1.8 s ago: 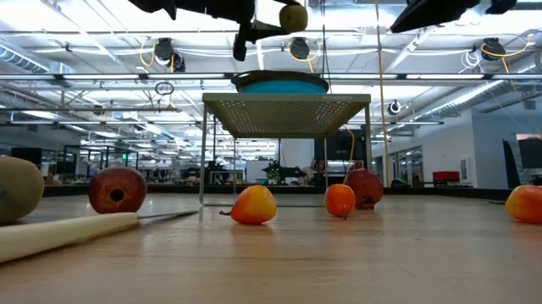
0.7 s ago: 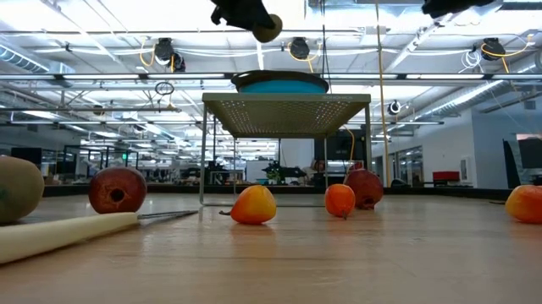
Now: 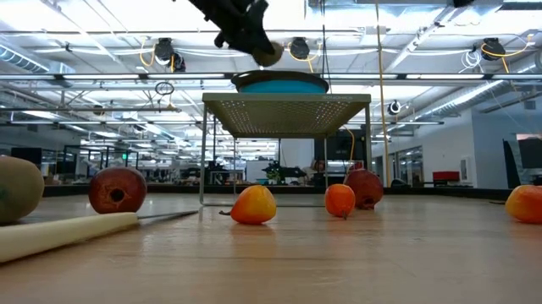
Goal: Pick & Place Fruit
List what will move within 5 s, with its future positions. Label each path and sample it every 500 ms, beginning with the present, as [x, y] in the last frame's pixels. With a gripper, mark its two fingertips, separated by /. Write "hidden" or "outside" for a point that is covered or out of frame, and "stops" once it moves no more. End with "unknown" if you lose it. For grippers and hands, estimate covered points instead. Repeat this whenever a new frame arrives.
brown kiwi: [268, 53] [268, 73] hidden hidden hidden hidden hidden hidden hidden hidden hidden
robot's left gripper: [264, 55]/[273, 52] [266, 74]/[275, 70] [268, 87]/[277, 83] [269, 88]/[278, 83] [269, 88]/[279, 82] [268, 89]/[278, 83] [266, 91]/[276, 86] [267, 91]/[276, 87] [266, 92]/[277, 87] [265, 93]/[278, 86] [259, 49]/[271, 38]
robot's right gripper: outside outside outside [456, 22]/[456, 22] [440, 51]/[440, 51] [435, 64]/[435, 64] [435, 63]/[435, 63] stops

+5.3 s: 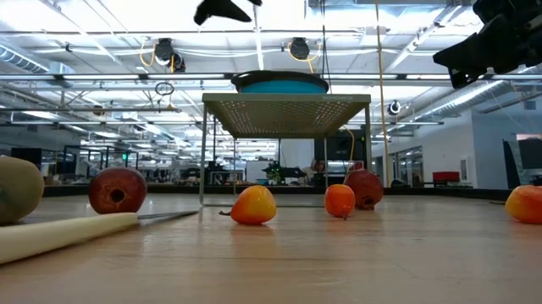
robot's left gripper: [251, 21]/[260, 6] outside outside [38, 1]/outside [18, 26]/[58, 23] outside/[13, 102] outside/[15, 131] outside/[32, 135] outside/[11, 138] outside/[46, 144] outside/[59, 190]

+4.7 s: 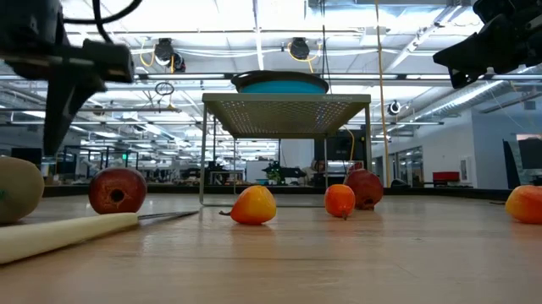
brown kiwi: [7, 190] [9, 190] [9, 190] [6, 190] [4, 190] [4, 175] [25, 108] [56, 67] [106, 44] [161, 36] [220, 0]
robot's left gripper: outside/[45, 160] outside/[54, 196] outside/[45, 208] outside/[46, 238] outside/[31, 230] outside/[20, 218] [5, 138]/[66, 128] [54, 93]/[105, 74] [111, 86]/[136, 54] [179, 61]/[189, 32] [239, 1]/outside

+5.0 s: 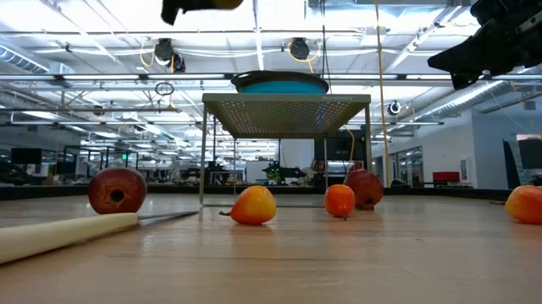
brown kiwi: [220, 0] hidden hidden [242, 4] [239, 8] [254, 18] [287, 36] [295, 58] [287, 69] hidden hidden
robot's left gripper: [239, 1]/outside outside outside [246, 6]/outside [240, 28]/[250, 7] [256, 31]/[268, 11] [286, 47]/[301, 35] [296, 65]/[311, 59] [284, 82]/[297, 78] [281, 84]/[294, 80] [282, 85]/[294, 81]

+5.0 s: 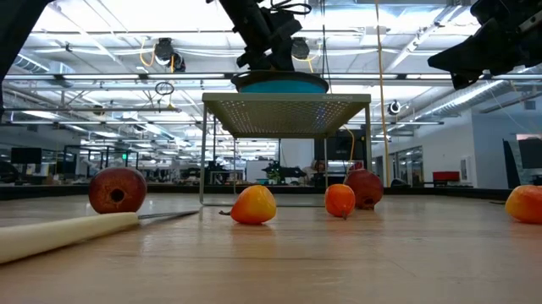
robot's left gripper: [282, 85]/[294, 81] [278, 85]/[294, 82] [280, 39]/[298, 30] [280, 18]/[299, 0] [279, 11]/outside [237, 7]/outside outside [149, 32]/[197, 16] [118, 77]/[168, 72] [85, 131]/[141, 135] [71, 163]/[137, 167]

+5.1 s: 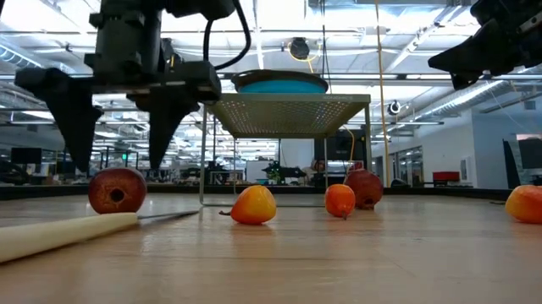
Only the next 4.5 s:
dark red pomegranate: [118, 192] [118, 192] [118, 192] [118, 192] [118, 192] [101, 192] [102, 190] [161, 74] [182, 0] [194, 0]
robot's left gripper: [80, 173]/[148, 173] [87, 185]/[160, 177] [83, 199]/[159, 193] [83, 206]/[159, 200] [69, 221]/[150, 213] [79, 221]/[137, 216] [89, 216]/[136, 211] [157, 106]/[190, 89] [190, 19]/outside [207, 11]/outside

